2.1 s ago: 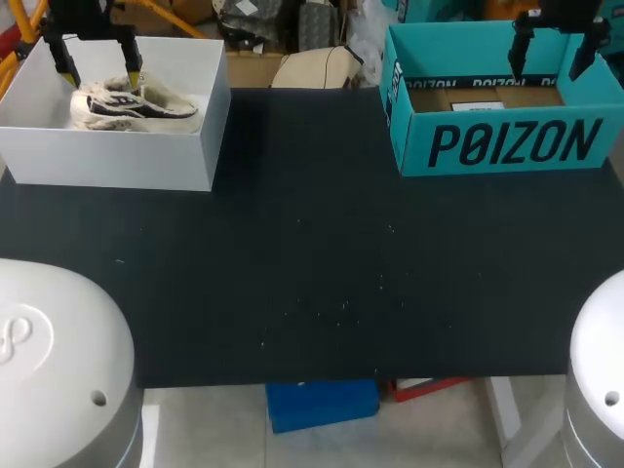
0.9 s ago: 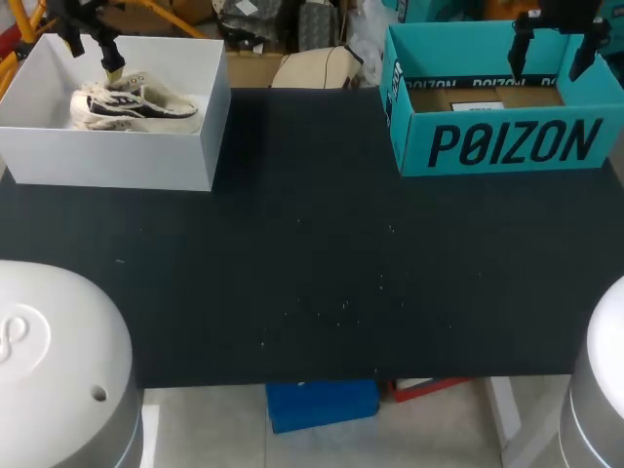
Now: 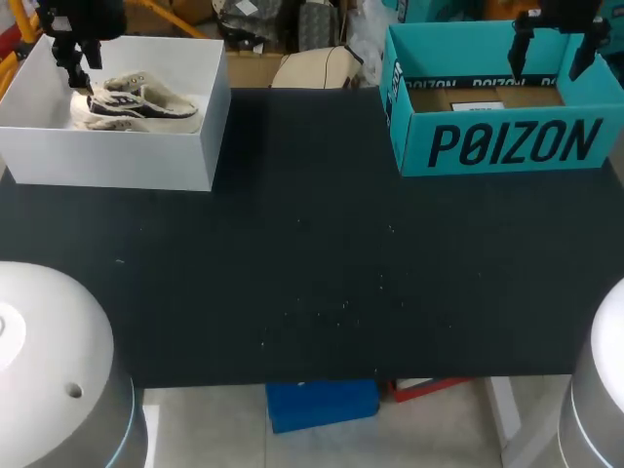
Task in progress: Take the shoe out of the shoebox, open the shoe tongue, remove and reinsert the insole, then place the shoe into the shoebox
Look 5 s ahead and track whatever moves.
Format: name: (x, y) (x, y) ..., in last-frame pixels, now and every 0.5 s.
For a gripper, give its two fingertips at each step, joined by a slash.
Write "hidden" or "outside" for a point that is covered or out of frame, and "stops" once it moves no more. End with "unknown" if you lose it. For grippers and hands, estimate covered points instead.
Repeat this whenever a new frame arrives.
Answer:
black and cream canvas sneaker: (133, 137) (133, 137) (133, 137) (133, 137) (129, 133) (112, 108) (124, 74) (215, 99) (296, 156) (330, 203) (324, 230)
robot's left gripper: (98, 69)/(90, 93) (113, 90)/(103, 106) (127, 107)/(120, 122) (132, 129)/(127, 139) (136, 139)/(134, 141) (123, 110)/(122, 111) (126, 59)/(125, 60) (220, 72)/(220, 73) (311, 141)/(310, 142) (342, 185)/(342, 186) (327, 219)/(327, 220)

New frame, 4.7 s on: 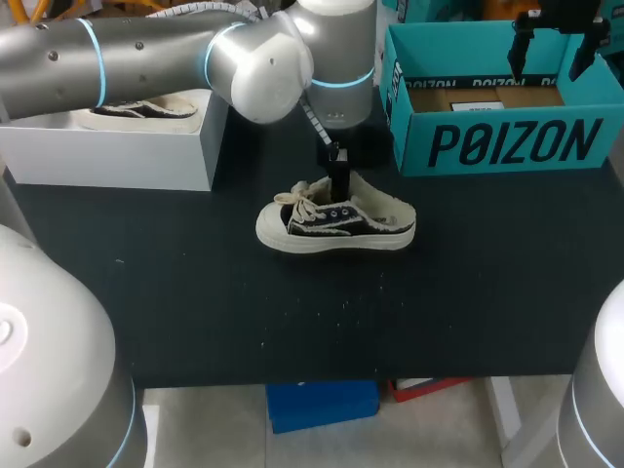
black and cream canvas sneaker: (336, 218) (316, 238) stops
robot's left gripper: (343, 203)/(343, 204) (321, 224)/(321, 225) (330, 188)/(326, 216) (278, 184)/(270, 224) (240, 191)/(232, 234) stops
robot's right gripper: (517, 80)/(567, 79) (517, 80)/(567, 79) (517, 80)/(567, 79) (517, 80)/(567, 79) (517, 80)/(567, 79) (517, 80)/(567, 79) (517, 80)/(567, 79) (474, 110)/(520, 98) (466, 165)/(498, 133) (438, 183)/(448, 138) (429, 211)/(420, 165)

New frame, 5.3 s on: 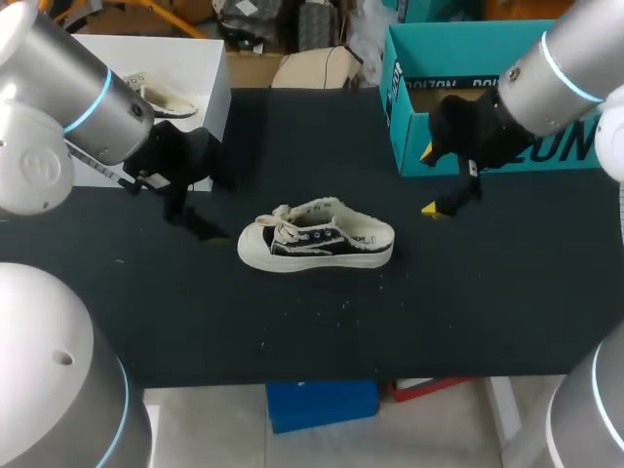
robot's left gripper: (237, 193)/(229, 236) (237, 193)/(229, 236) (237, 193)/(229, 236) (237, 193)/(229, 236) (237, 193)/(229, 236) (237, 193)/(229, 236) (237, 193)/(229, 236) (236, 185)/(235, 228) (252, 188)/(264, 229) (249, 178)/(271, 213) (241, 171)/(281, 191)
robot's right gripper: (425, 212)/(423, 168) (401, 239)/(401, 193) (390, 247)/(389, 204) (381, 253)/(381, 213) (371, 255)/(372, 218) (364, 262)/(366, 225) (358, 267)/(360, 230) stops

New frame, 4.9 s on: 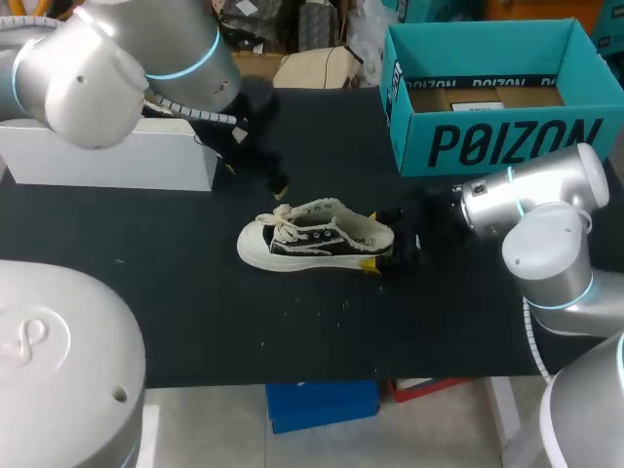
robot's left gripper: (243, 170)/(280, 193) (234, 178)/(284, 185) (266, 186)/(318, 188) (288, 198)/(339, 204) (294, 208)/(342, 220) (301, 214)/(345, 230) (298, 218)/(334, 235) (317, 226)/(322, 228) (321, 210)/(322, 210) (290, 204)/(291, 204) (258, 214)/(272, 218)

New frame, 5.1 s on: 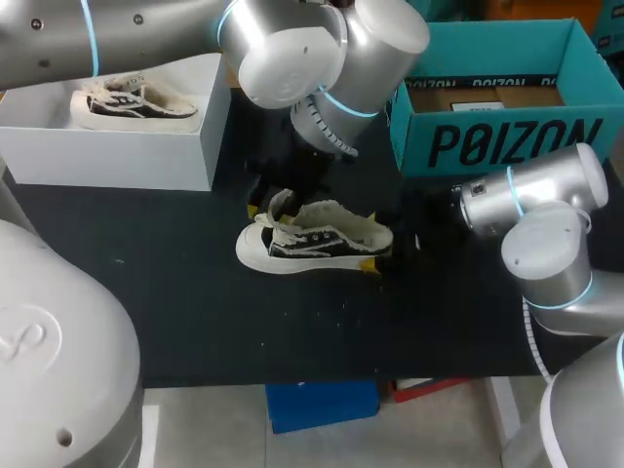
robot's left gripper: (251, 213)/(272, 219) (218, 215)/(265, 225) (202, 226)/(250, 234) (209, 208)/(254, 215) (264, 172)/(271, 174) (298, 178)/(298, 178) (311, 173)/(311, 173) (319, 190)/(319, 190) (330, 201)/(330, 201) (338, 218)/(338, 218) (340, 224)/(340, 224)

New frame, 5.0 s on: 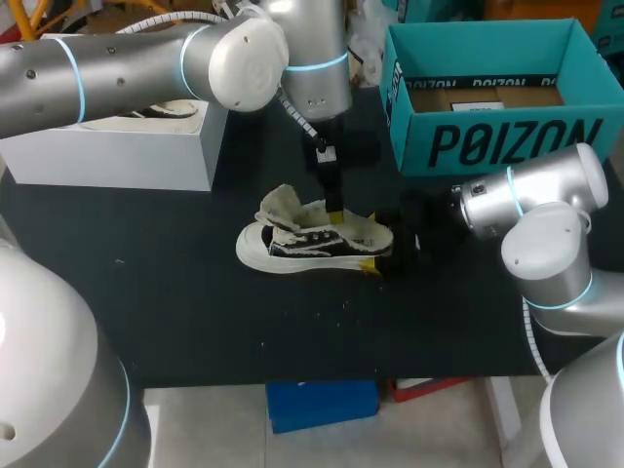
robot's left gripper: (340, 224)/(340, 224) (338, 223)/(338, 223) (336, 240)/(336, 240) (337, 258)/(337, 258) (340, 262)/(340, 262) (342, 252)/(341, 262) (336, 256)/(336, 266) (331, 256)/(332, 265) (327, 249)/(328, 259) (324, 249)/(326, 262) (325, 247)/(327, 256)

